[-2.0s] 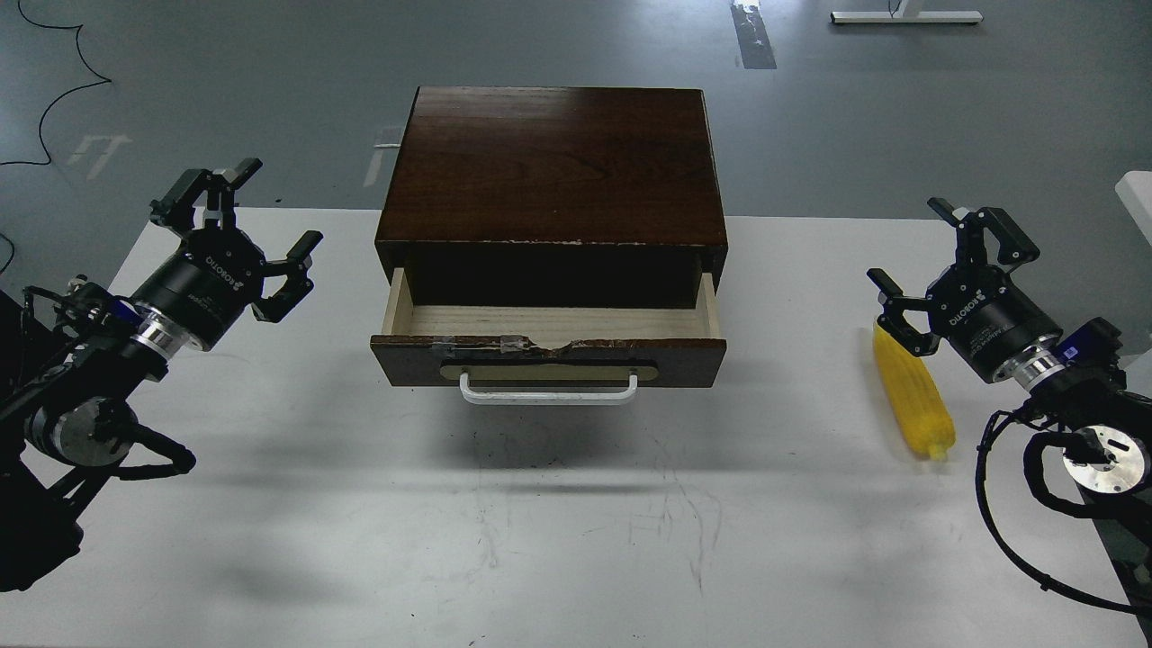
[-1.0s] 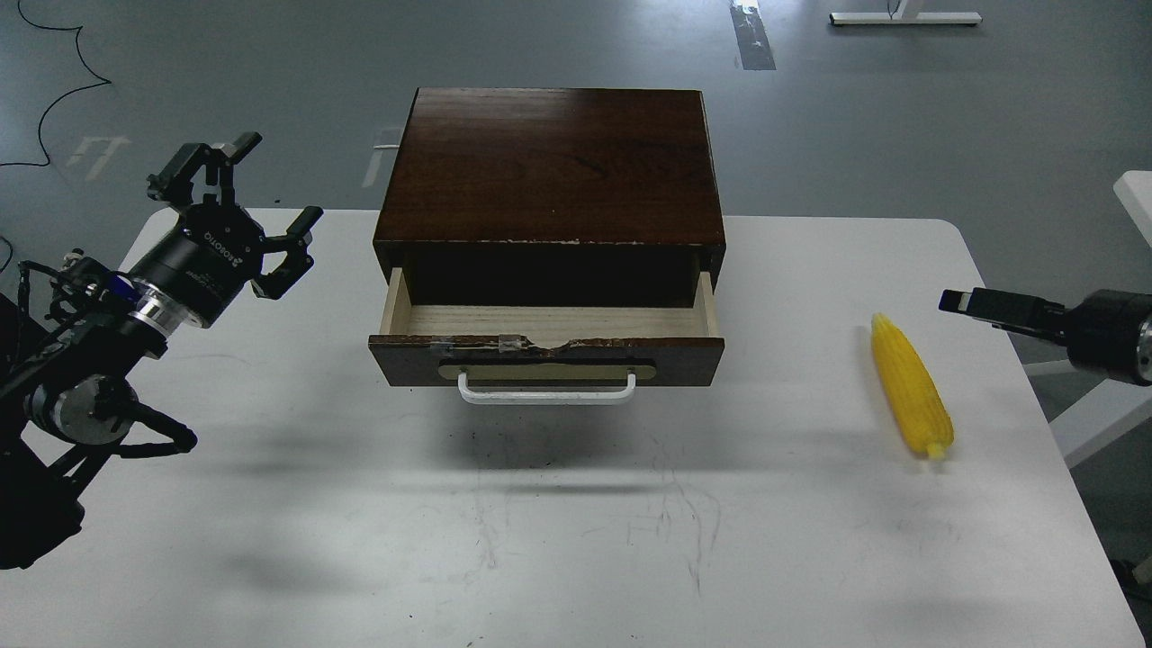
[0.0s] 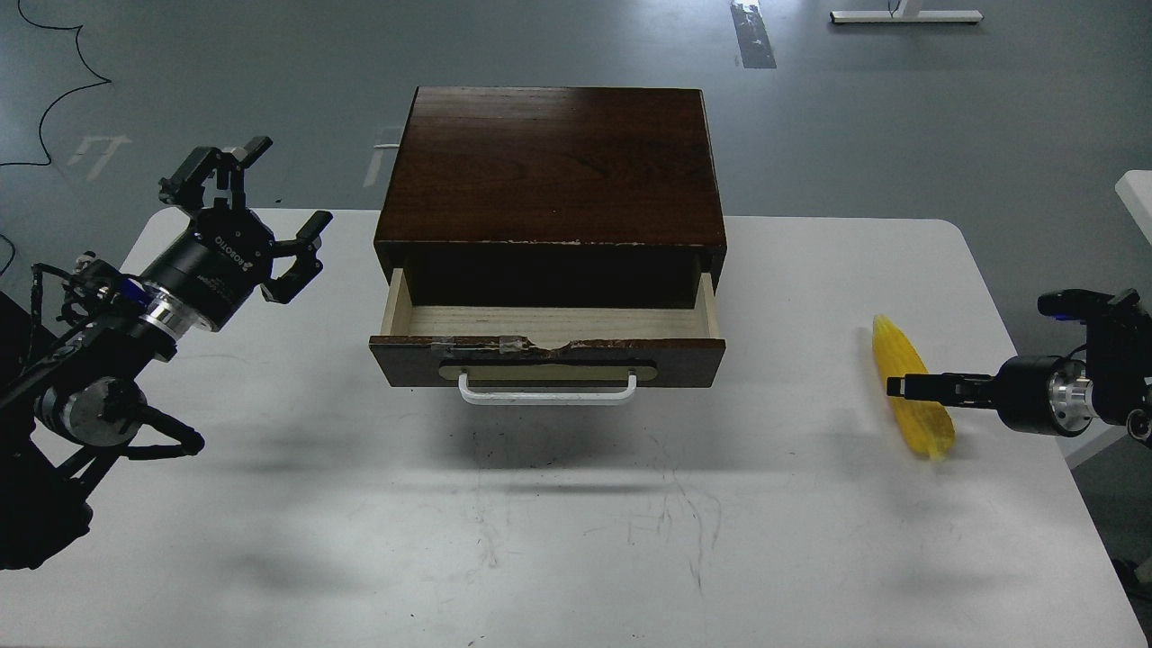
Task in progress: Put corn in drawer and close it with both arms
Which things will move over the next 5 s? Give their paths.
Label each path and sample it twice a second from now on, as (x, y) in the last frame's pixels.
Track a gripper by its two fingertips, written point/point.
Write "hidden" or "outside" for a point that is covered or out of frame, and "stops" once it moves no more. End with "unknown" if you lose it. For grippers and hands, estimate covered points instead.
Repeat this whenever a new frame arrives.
yellow corn cob: (913, 387) (913, 387) (821, 237) (634, 219) (498, 270) (515, 284) (530, 302) (534, 312) stops
robot's left gripper: (261, 133)/(320, 201) (266, 135)/(323, 204) (261, 132)/(318, 200) (257, 129)/(315, 197) (246, 123)/(306, 192) (242, 122)/(302, 191) (242, 121)/(302, 190) (209, 100)/(279, 168) (227, 95)/(292, 164) (275, 76)/(308, 144) (555, 105)/(536, 114)
robot's right gripper: (895, 387)/(935, 392) (910, 396)/(921, 398) (821, 227)/(832, 226) (597, 198)/(605, 185) (529, 288)/(530, 271) (551, 315)/(556, 259) (548, 316)/(557, 236) (556, 70)/(613, 62) (856, 44)/(825, 120) (931, 147)/(875, 212) (933, 150)/(877, 216)

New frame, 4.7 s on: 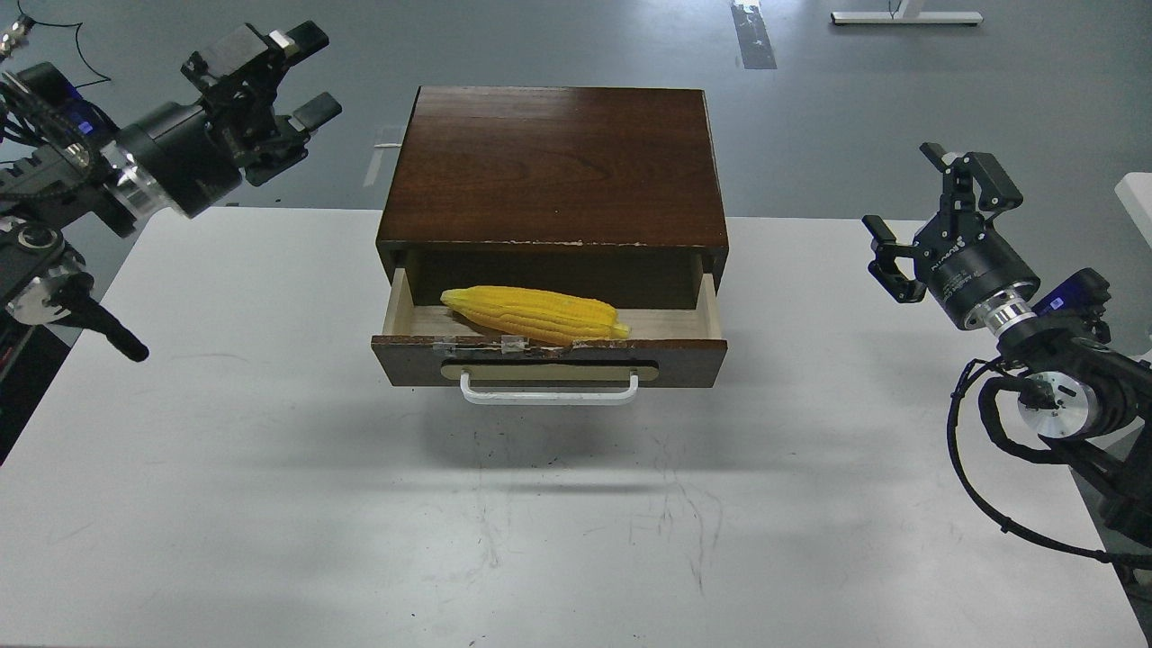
yellow corn cob: (533, 313) (533, 313) (533, 313) (533, 313) (533, 312) (531, 304) (533, 288) (533, 273) hidden hidden hidden
wooden drawer with white handle: (549, 331) (549, 331) (549, 331) (549, 331) (549, 330) (545, 322) (544, 306) (547, 290) (549, 276) (551, 267) (551, 266)
robot's left gripper: outside/(355, 51) (638, 304)/(612, 275) (626, 495)/(626, 495) (559, 422)/(559, 422) (544, 400)/(544, 400) (534, 386)/(534, 386) (517, 361)/(517, 361) (514, 340)/(514, 340) (509, 322)/(509, 322) (511, 308)/(511, 308) (539, 351)/(529, 355)
robot's right gripper: (930, 151)/(875, 216) (936, 150)/(880, 216) (936, 162)/(881, 227) (935, 167)/(881, 231) (935, 170)/(882, 234) (935, 170)/(882, 234) (935, 171)/(881, 235) (935, 178)/(882, 241) (935, 186)/(882, 249) stops

